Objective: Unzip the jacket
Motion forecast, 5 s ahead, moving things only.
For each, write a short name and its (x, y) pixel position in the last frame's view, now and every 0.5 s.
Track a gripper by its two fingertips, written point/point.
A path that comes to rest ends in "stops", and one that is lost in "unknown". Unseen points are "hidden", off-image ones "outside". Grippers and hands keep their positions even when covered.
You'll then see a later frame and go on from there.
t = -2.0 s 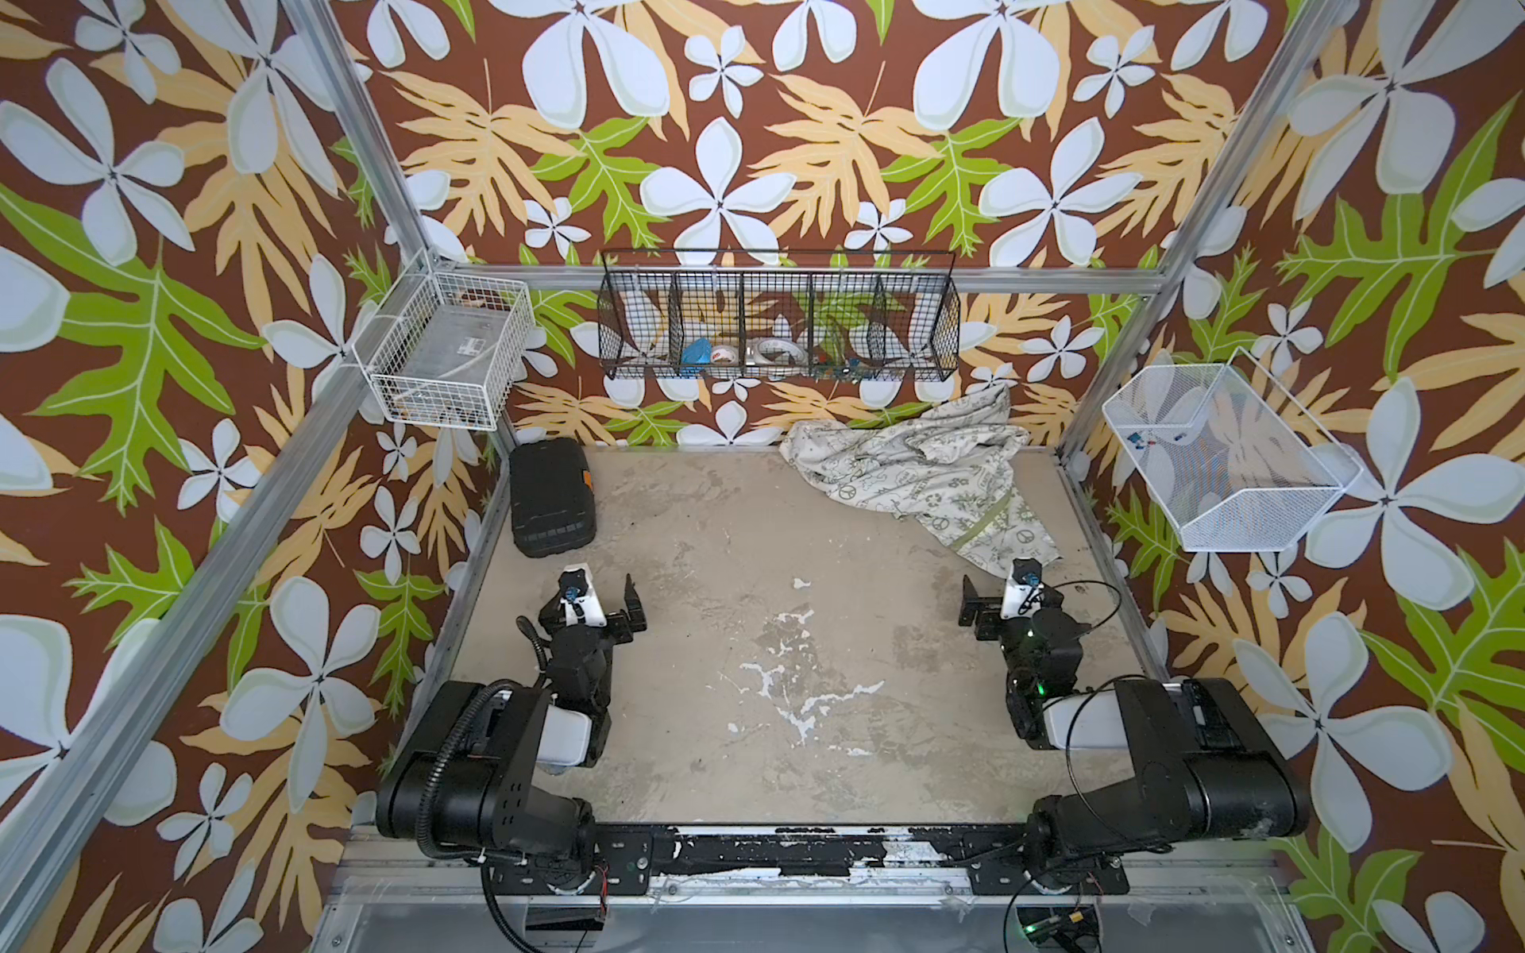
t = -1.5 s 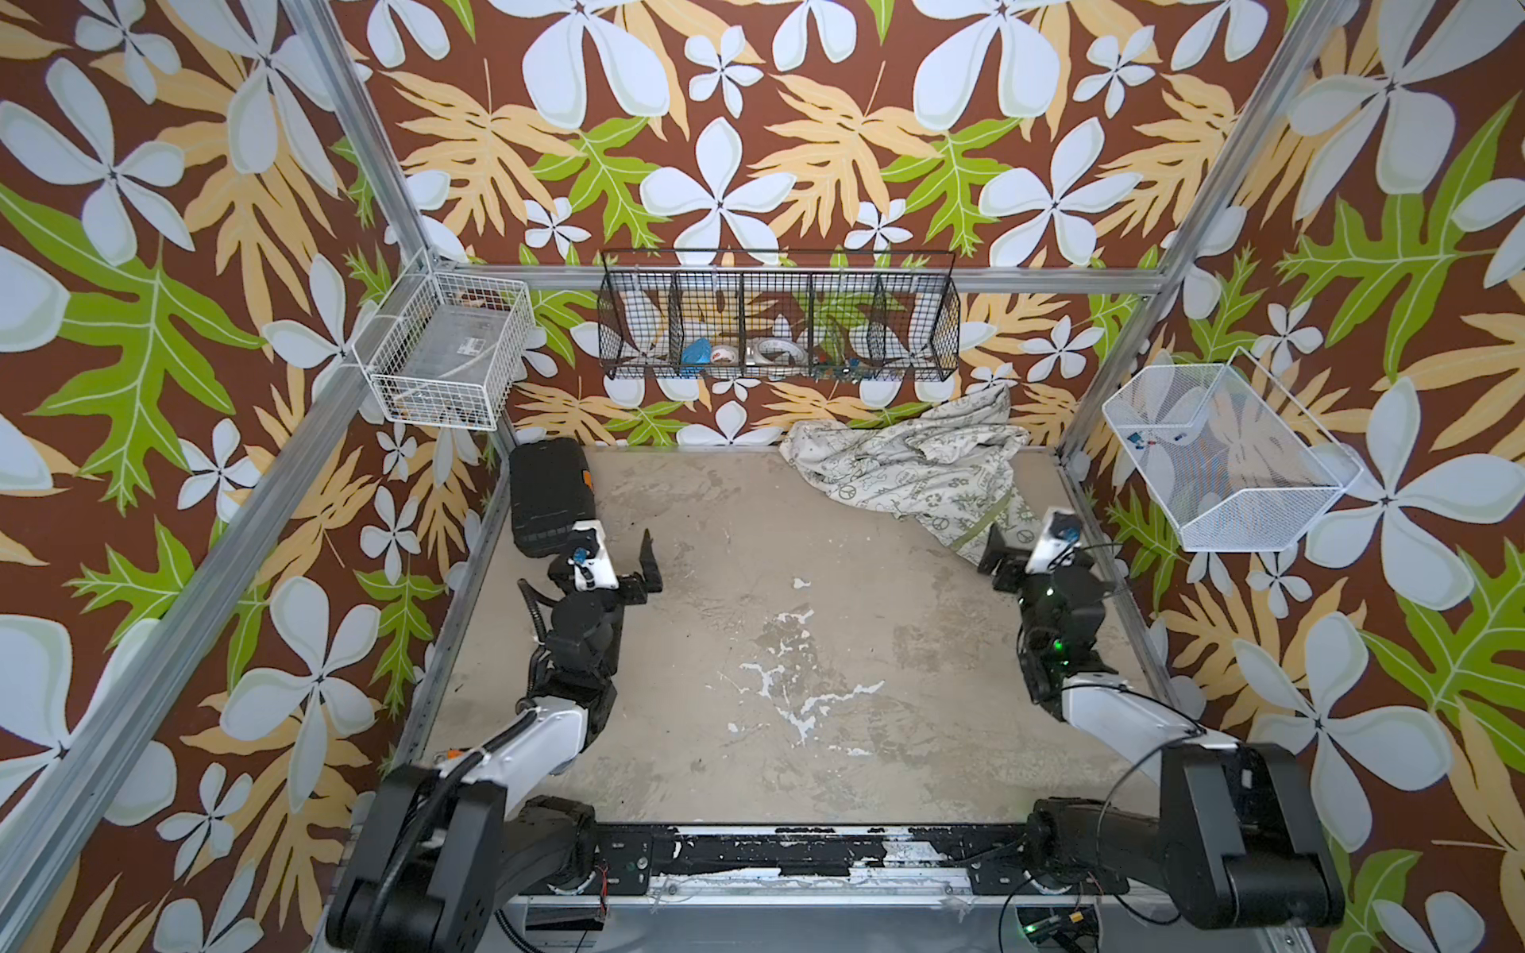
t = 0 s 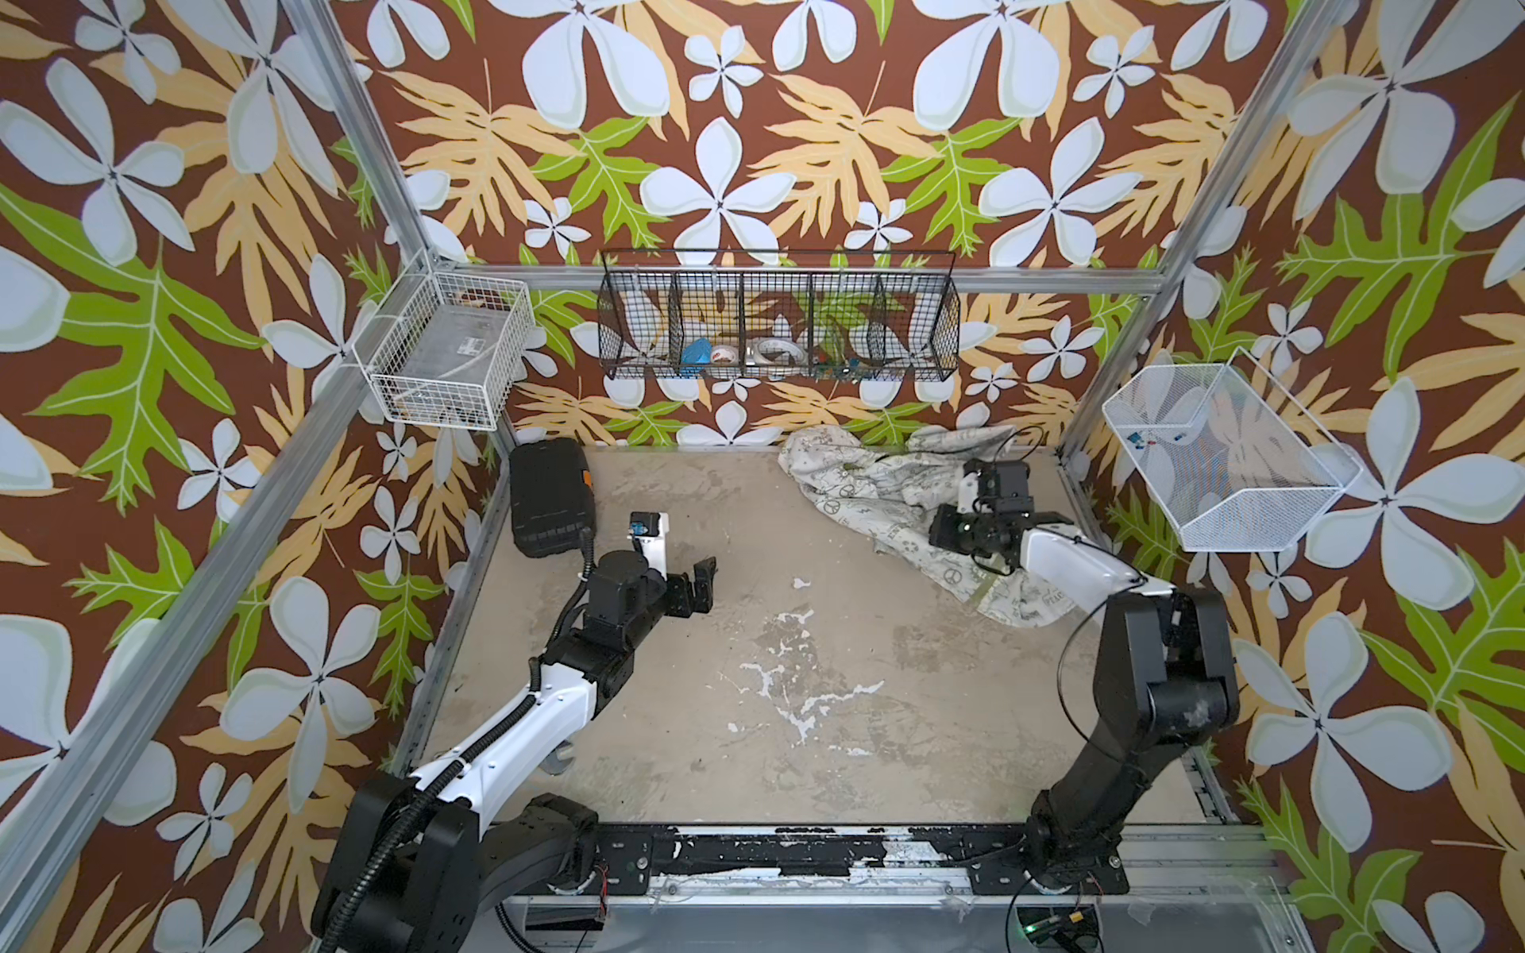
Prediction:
white hooded jacket with green print and zipper: (924, 512) (873, 601) (866, 622) (868, 624) (870, 629) (850, 647) (865, 641) stops
robot's left gripper: (655, 556)/(712, 562) (657, 563)/(712, 560) (696, 589)/(747, 582) (723, 618)/(765, 605) (763, 586)/(767, 586) (665, 545)/(687, 541) (695, 552)/(737, 556) (833, 577)/(865, 599) (853, 618)/(884, 637) (859, 630)/(867, 634) (775, 524)/(777, 524)
robot's right gripper: (930, 530)/(933, 531) (815, 587)/(859, 581) (927, 579)/(977, 592) (931, 565)/(968, 579) (963, 584)/(964, 585) (1005, 599)/(1006, 600) (986, 568)/(1030, 590) (988, 592)/(1035, 619) (968, 609)/(1008, 635) (966, 607)/(1003, 630) (966, 593)/(999, 613)

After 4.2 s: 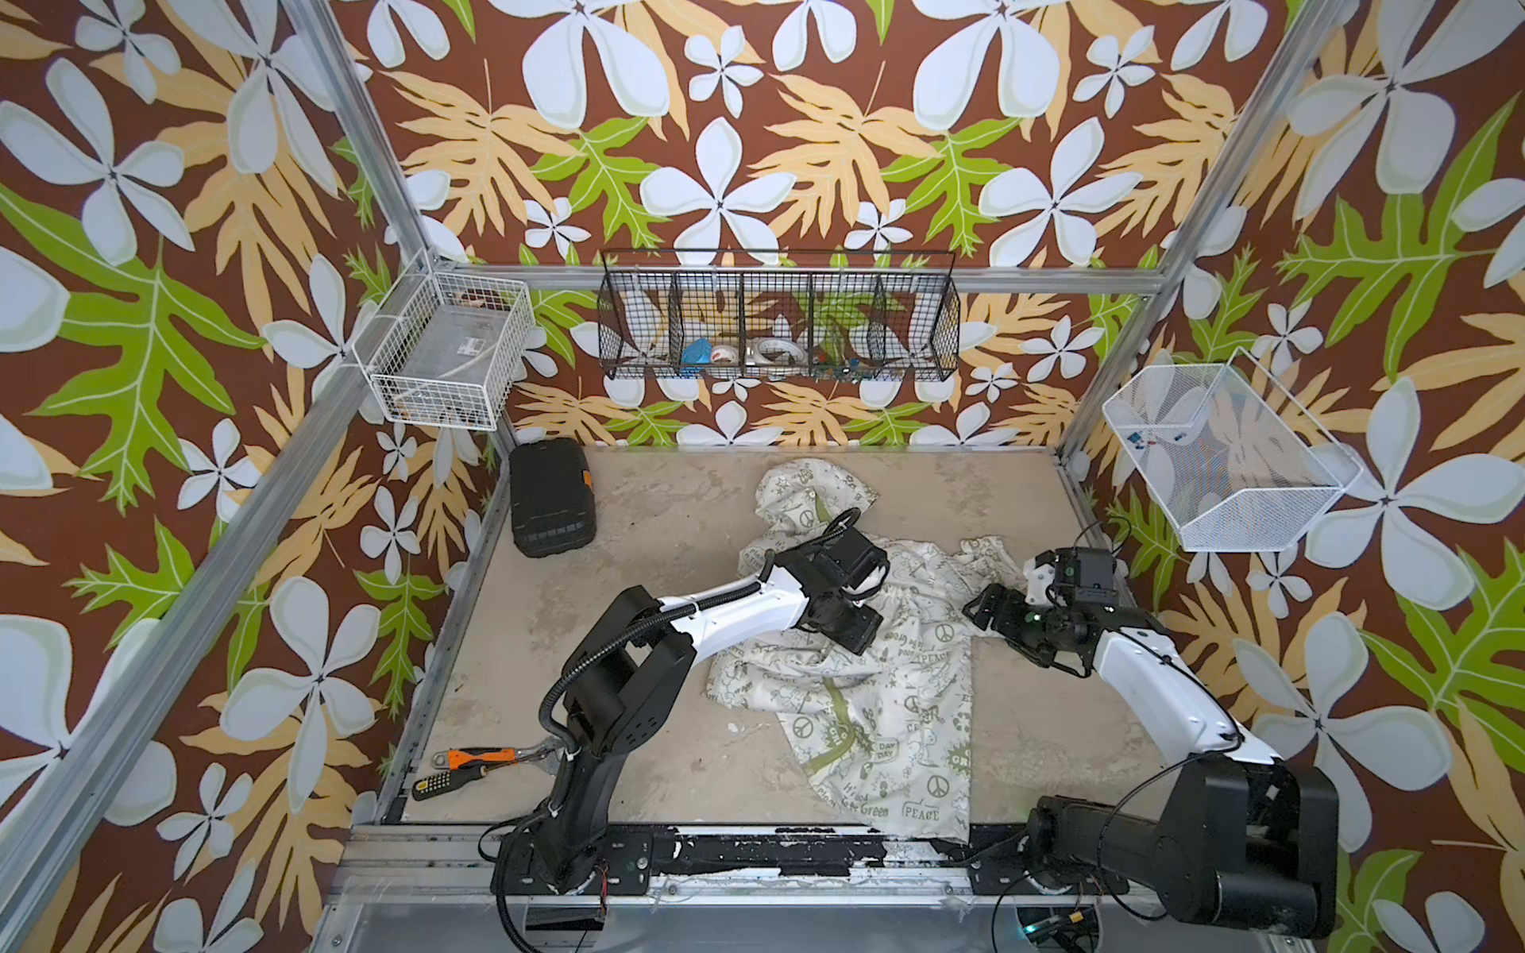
white hooded jacket with green print and zipper: (865, 641) (861, 638) (852, 636) (840, 636) (837, 636) (836, 636) (832, 625) (827, 613) stops
robot's left gripper: (844, 624)/(874, 642) (871, 612)/(873, 613) (686, 525)/(687, 524) (516, 547)/(569, 511) (601, 616)/(655, 596) (658, 697)/(710, 681) (734, 636)/(748, 633) (734, 523)/(766, 526) (717, 549)/(760, 556) (723, 646)/(761, 643) (712, 631)/(755, 625)
robot's right gripper: (966, 610)/(1005, 636) (968, 596)/(1002, 617) (964, 598)/(996, 618) (959, 592)/(1001, 617) (871, 669)/(916, 670) (828, 722)/(865, 698) (846, 697)/(848, 696) (861, 599)/(900, 597) (907, 642)/(937, 647) (909, 701)/(938, 714) (904, 696)/(927, 706)

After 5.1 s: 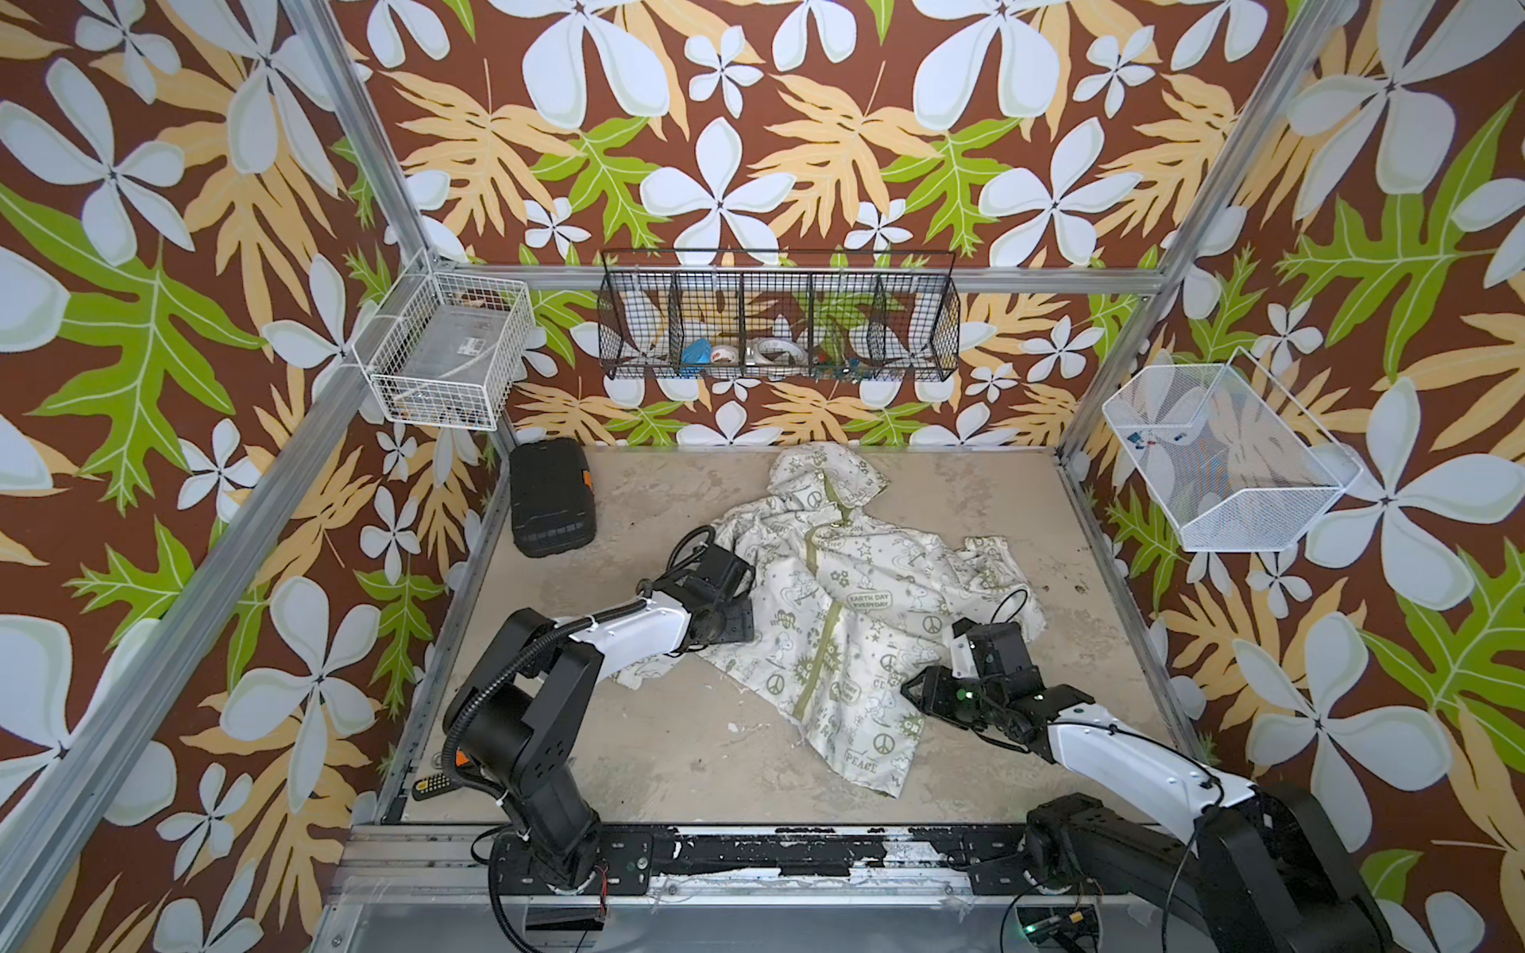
white hooded jacket with green print and zipper: (829, 610) (820, 627) (816, 633) stops
robot's left gripper: (693, 628)/(742, 623) (637, 613)/(694, 606) (668, 672)/(713, 662) (699, 704)/(702, 703) (674, 718)/(703, 700) (727, 615)/(781, 610) stops
robot's right gripper: (905, 695)/(923, 703) (915, 673)/(947, 685) (911, 681)/(939, 695) (949, 640)/(977, 666) (958, 579)/(992, 600) (914, 554)/(945, 563) (876, 548)/(912, 552) (966, 534)/(1011, 547) (976, 518)/(1015, 528) (995, 545)/(999, 546) (1059, 626)/(1072, 636)

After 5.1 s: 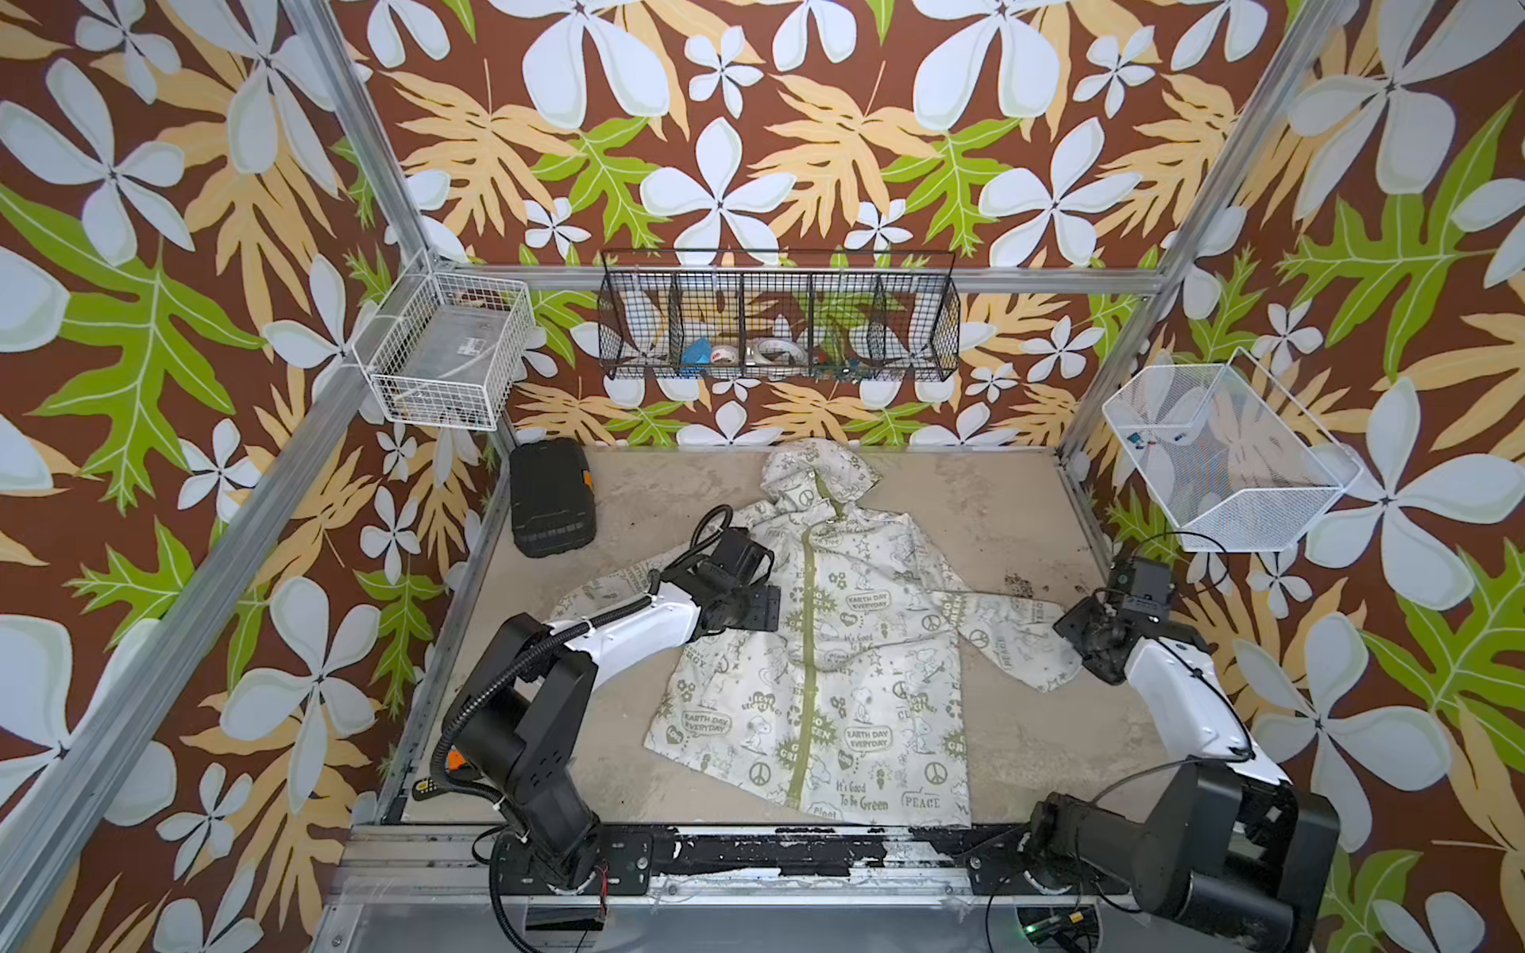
robot's left gripper: (724, 606)/(774, 609) (721, 607)/(771, 610) (726, 603)/(775, 607) (720, 597)/(775, 603) (651, 593)/(704, 588) (613, 626)/(668, 600) (561, 675)/(606, 630) (589, 651)/(617, 622) (554, 588)/(556, 586) (514, 580)/(561, 543) (702, 526)/(753, 532)
robot's right gripper: (1072, 626)/(1103, 656) (1076, 649)/(1097, 679) (1096, 652)/(1100, 658) (1123, 638)/(1134, 678) (1041, 587)/(1074, 618) (792, 621)/(823, 614) (697, 713)/(723, 688) (728, 757)/(733, 750) (744, 727)/(766, 704) (853, 535)/(891, 537) (888, 517)/(919, 524)

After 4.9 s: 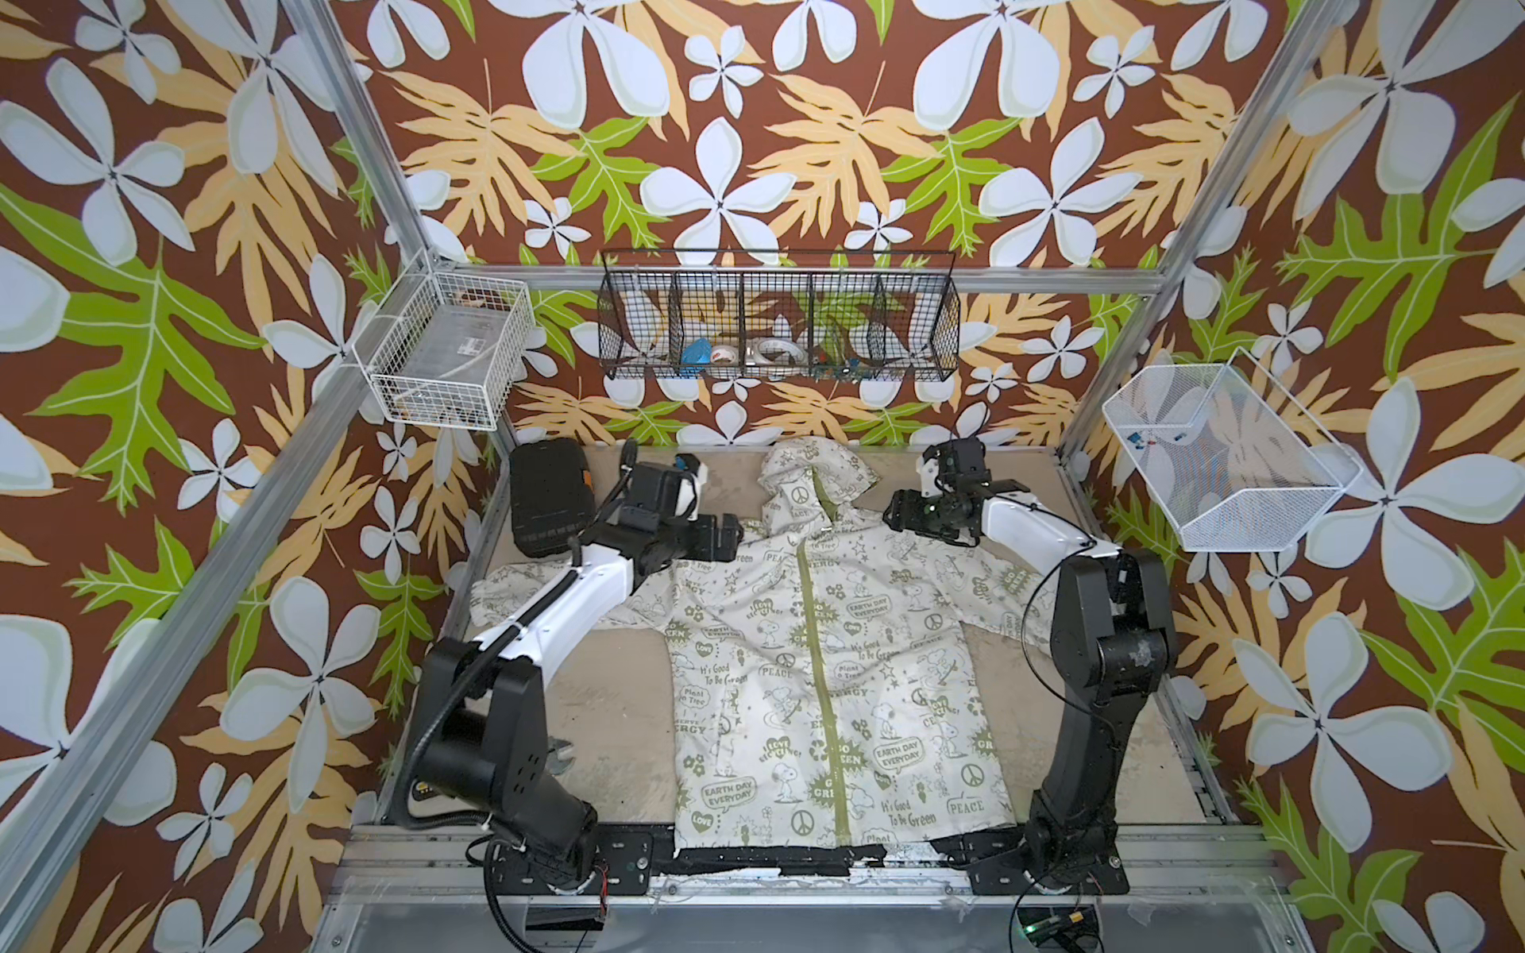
robot's left gripper: (688, 529)/(740, 533) (717, 511)/(764, 524) (723, 533)/(754, 545) (695, 533)/(698, 534) (675, 538)/(712, 536) (795, 491)/(839, 521) (813, 480)/(852, 511) (771, 456)/(785, 461) (743, 466)/(759, 465) (733, 468)/(749, 463) (745, 465)/(767, 459)
robot's right gripper: (885, 518)/(917, 524) (899, 523)/(936, 530) (910, 520)/(950, 525) (934, 550)/(936, 550) (951, 563)/(987, 575) (964, 479)/(998, 492) (955, 497)/(987, 509) (943, 522)/(971, 535) (873, 506)/(900, 513) (858, 476)/(881, 482) (845, 484)/(866, 491)

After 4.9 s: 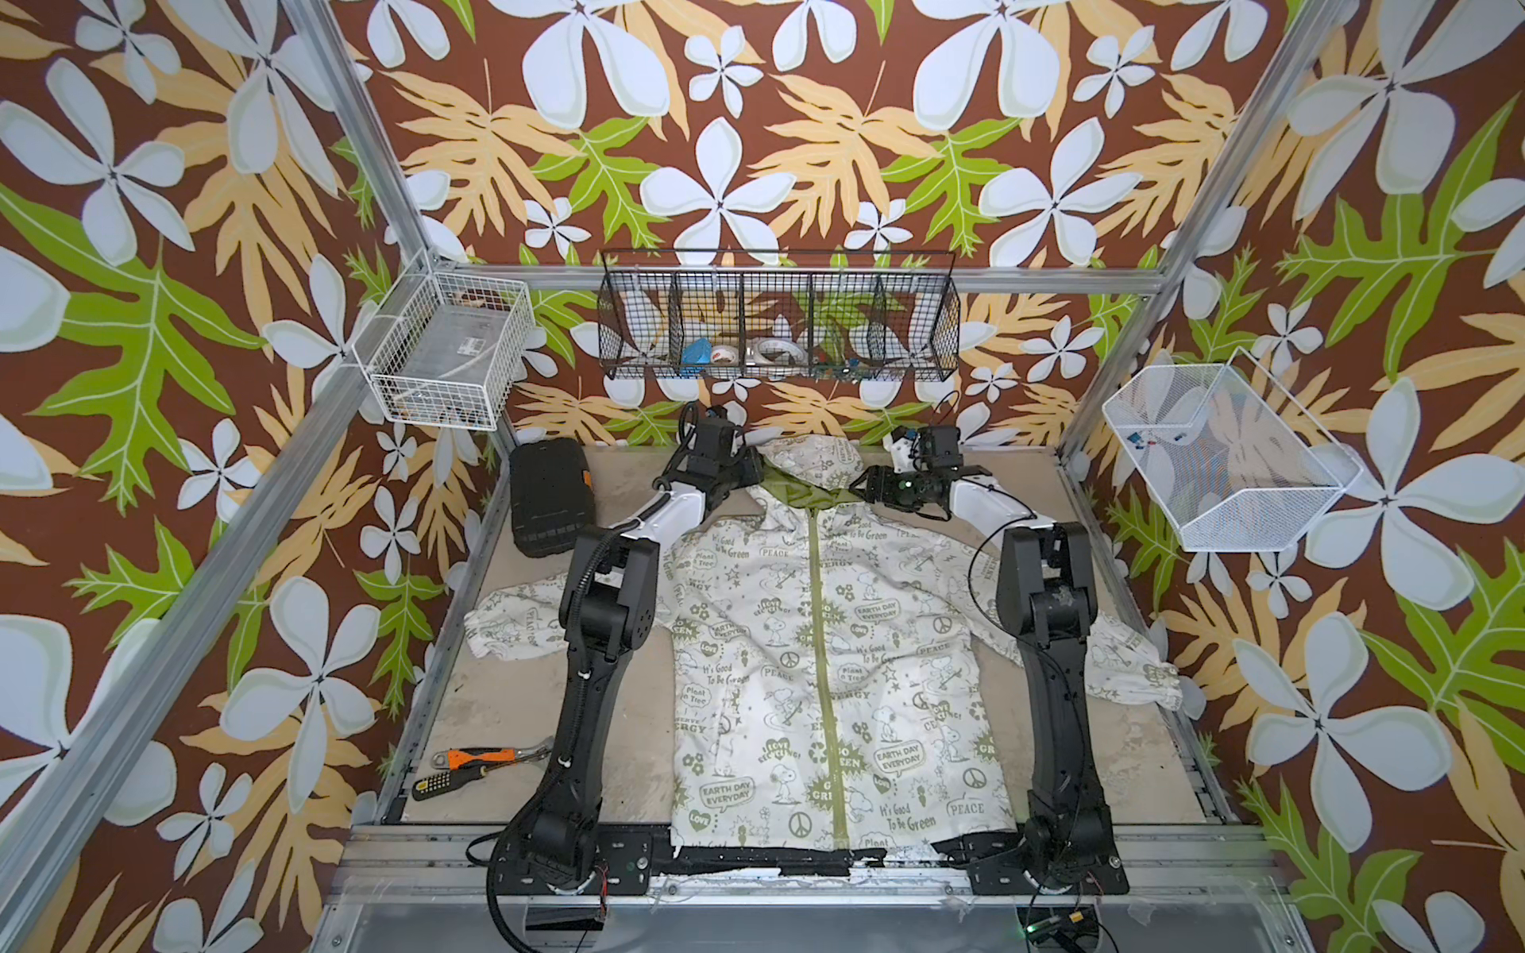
robot's left gripper: (741, 464)/(763, 459) (755, 464)/(767, 461) (749, 433)/(766, 431) (744, 461)/(784, 453) (719, 476)/(752, 458) (760, 482)/(777, 468) (771, 440)/(776, 438) (734, 464)/(771, 456) (706, 478)/(750, 481) (689, 530)/(733, 537) (687, 547)/(714, 548)
robot's right gripper: (850, 487)/(875, 494) (860, 465)/(864, 466) (878, 451)/(892, 452) (860, 465)/(875, 475) (855, 463)/(862, 475) (849, 468)/(849, 469) (864, 419)/(865, 419) (879, 464)/(893, 474) (909, 485)/(935, 498) (921, 548)/(939, 557) (935, 562)/(938, 562)

